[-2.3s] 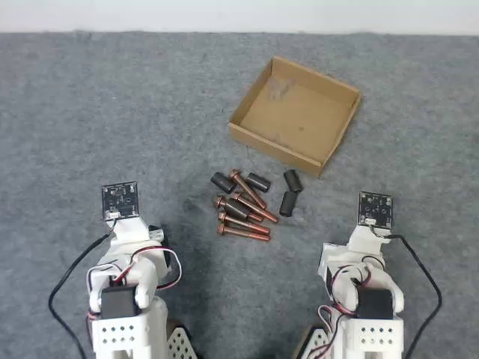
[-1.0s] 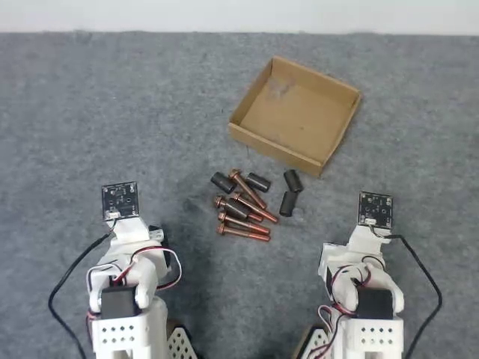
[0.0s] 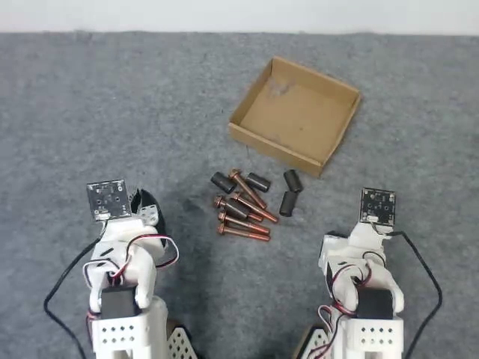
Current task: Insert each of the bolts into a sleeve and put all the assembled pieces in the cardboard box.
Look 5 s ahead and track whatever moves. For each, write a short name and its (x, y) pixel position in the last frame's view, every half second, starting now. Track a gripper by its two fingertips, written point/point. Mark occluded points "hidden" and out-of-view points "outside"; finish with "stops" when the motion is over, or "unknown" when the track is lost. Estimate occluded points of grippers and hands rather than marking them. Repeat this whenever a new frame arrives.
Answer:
left gripper: (137, 189)/(141, 188) (138, 194)/(143, 193) (139, 198)/(144, 197) (139, 198)/(144, 197) (139, 198)/(144, 197) (139, 198)/(144, 197) (139, 198)/(144, 197) (139, 198)/(144, 197) (139, 198)/(144, 197) (139, 198)/(144, 197) (147, 192)/(155, 190)
right gripper: (344, 236)/(348, 237) (339, 207)/(343, 208) (331, 185)/(336, 186) (313, 194)/(320, 193) (305, 193)/(317, 190) (297, 192)/(313, 187) (289, 191)/(308, 184) (288, 189)/(305, 181) (290, 188)/(304, 182) (321, 202)/(335, 199) (331, 210)/(345, 208)

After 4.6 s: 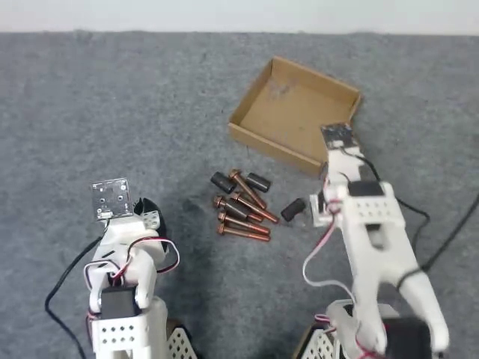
black sleeve: (258, 182) (258, 182) (258, 182) (258, 182) (258, 182) (258, 182) (270, 179) stops
black sleeve: (237, 209) (237, 209) (237, 209) (237, 209) (237, 209) (237, 209) (237, 209) (236, 212) (235, 216) stops
copper bolt: (247, 188) (247, 188) (247, 188) (247, 188) (247, 188) (247, 188) (246, 188) (241, 181) (235, 172) (222, 169) (184, 189)
left gripper: (139, 198)/(144, 197) (149, 190)/(158, 188) (160, 183)/(173, 179) (177, 179)/(194, 173) (222, 189)/(243, 180) (232, 190)/(254, 181) (235, 183)/(249, 176) (233, 172)/(244, 168) (229, 161)/(239, 158) (217, 155)/(227, 155) (178, 177)/(187, 176)
right gripper: (329, 205)/(342, 203) (332, 211)/(346, 209) (336, 217)/(349, 215) (338, 221)/(352, 220) stops

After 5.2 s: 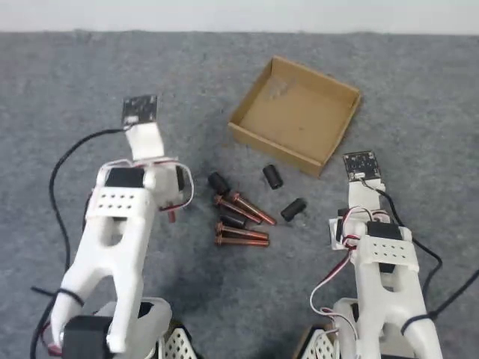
black sleeve: (344, 218) (356, 186) (338, 144) (295, 108) (269, 136) (269, 167) (255, 176) (247, 180) (246, 181) hidden hidden
copper bolt: (168, 197) (146, 211) (140, 209) (140, 207) (142, 205) (142, 205) (175, 152) (225, 125) (234, 139) (238, 143) (240, 146)
left gripper: (162, 186)/(171, 185) (138, 201)/(147, 198) (132, 200)/(141, 196) (132, 198)/(141, 194) (134, 195)/(143, 191) (134, 195)/(143, 191) (169, 143)/(179, 141) (219, 115)/(232, 115) (228, 130)/(241, 128) (232, 135)/(245, 134) (234, 138)/(248, 137)
right gripper: (338, 220)/(351, 218) (349, 192)/(363, 191) (330, 152)/(345, 150) (287, 114)/(302, 111) (261, 142)/(277, 138) (260, 174)/(277, 169) (248, 184)/(264, 178) (240, 189)/(255, 182) stops

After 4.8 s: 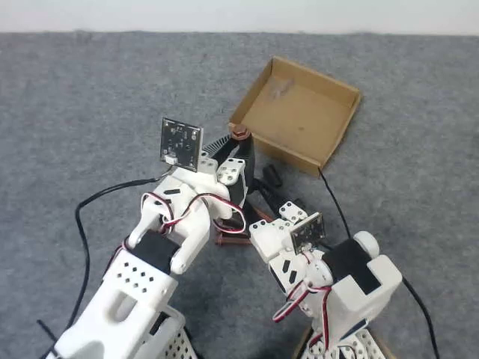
black sleeve: hidden hidden hidden hidden (253, 182) (254, 181) (257, 179) (262, 177) (275, 167) (298, 136) (298, 115)
copper bolt: (240, 146) (239, 147) (239, 155) (242, 165) (250, 177) (254, 181) (257, 179) (262, 177) (275, 167) (298, 136) (298, 116)
left gripper: (234, 138)/(248, 137) (233, 139)/(247, 139) (233, 148)/(246, 148) (235, 159)/(249, 160) (236, 172)/(254, 173) (235, 173)/(257, 176) (215, 156)/(240, 165) (149, 149)/(154, 149) (148, 184)/(153, 184) (150, 195)/(155, 195) (153, 197)/(158, 197)
right gripper: (239, 189)/(254, 181) (239, 189)/(254, 181) (239, 189)/(254, 181) (240, 189)/(255, 182) (245, 188)/(260, 181) (247, 187)/(263, 180) (250, 184)/(266, 178) (254, 180)/(270, 175) (266, 169)/(283, 165) (287, 136)/(306, 135) (289, 116)/(306, 115)

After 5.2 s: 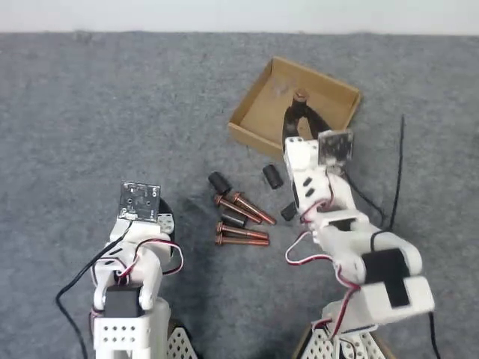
black sleeve: (299, 107) (299, 92) hidden hidden (319, 126) (319, 126) hidden hidden hidden hidden (319, 126)
copper bolt: (299, 108) (299, 96) (318, 116) (318, 126) (318, 132) (318, 132) hidden hidden hidden hidden (318, 132)
right gripper: (290, 108)/(307, 107) (290, 99)/(306, 98) (313, 111)/(327, 113) (311, 118)/(328, 119) (314, 125)/(334, 129) (310, 153)/(330, 159) (287, 181)/(308, 189) (274, 190)/(295, 198) (269, 196)/(290, 205) (272, 202)/(293, 215) (274, 208)/(296, 224)

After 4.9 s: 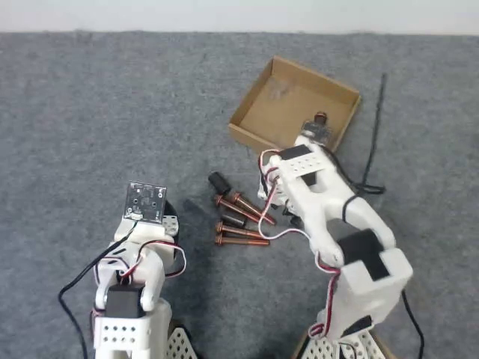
right gripper: (274, 208)/(296, 224) (275, 209)/(297, 224) (277, 215)/(298, 222) (280, 223)/(300, 216) (290, 218)/(310, 213) (294, 214)/(314, 211) (295, 213)/(315, 210) (296, 211)/(316, 210) (293, 211)/(311, 210) (304, 210)/(319, 210) (332, 211)/(346, 211)

